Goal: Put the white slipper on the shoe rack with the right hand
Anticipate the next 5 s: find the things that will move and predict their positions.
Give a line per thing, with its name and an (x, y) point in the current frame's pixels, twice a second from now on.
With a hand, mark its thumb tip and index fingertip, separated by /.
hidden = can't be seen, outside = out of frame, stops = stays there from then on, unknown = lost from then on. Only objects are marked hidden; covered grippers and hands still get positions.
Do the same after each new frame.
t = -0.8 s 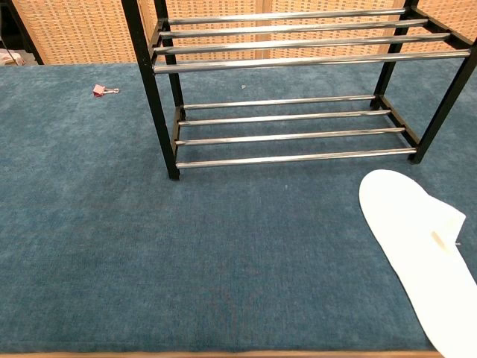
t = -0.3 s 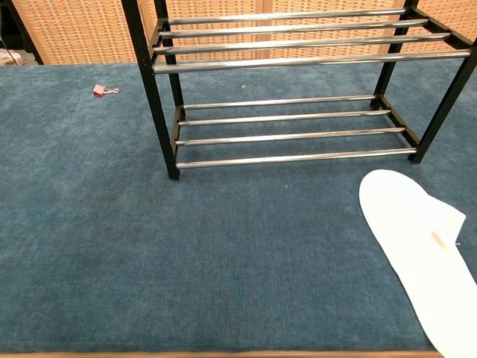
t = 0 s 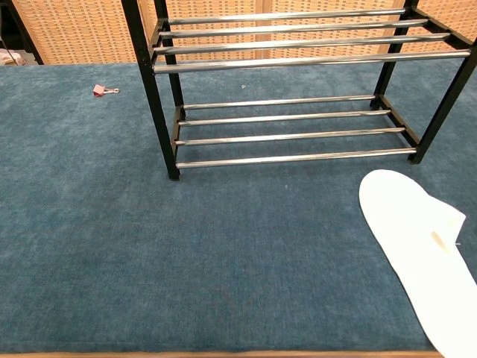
white slipper: (426, 258) (426, 258) (426, 258) (426, 257) (434, 232) (433, 204) (425, 177) (435, 127) (441, 51) (427, 20) (414, 22)
right robot hand: outside (476, 242)/(423, 146) (456, 248)/(399, 160) (437, 233)/(390, 168) (423, 200)/(397, 187) (409, 165)/(394, 182) (401, 136)/(385, 155) (427, 92)/(402, 112) (449, 18)/(414, 40) (412, 0)/(391, 7) (383, 0)/(369, 4)

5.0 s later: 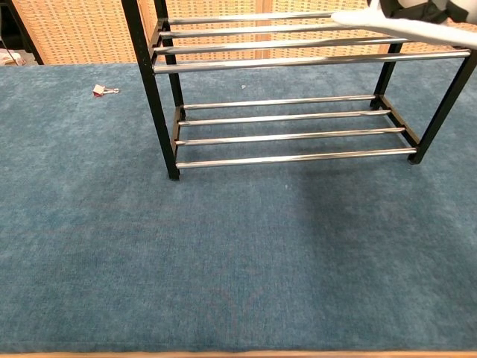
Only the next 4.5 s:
white slipper: (414, 22) (402, 17) (391, 7) (379, 2) (370, 1) (358, 10) (354, 21) stops
right robot hand: (383, 0)/(369, 4) (370, 0)/(358, 0) (365, 0)/(353, 0) (361, 0)/(349, 0) (358, 0)/(346, 0) (356, 0)/(344, 0) (352, 4)/(348, 0) (351, 15)/(362, 0) (394, 44)/(418, 0) (426, 63)/(458, 0)

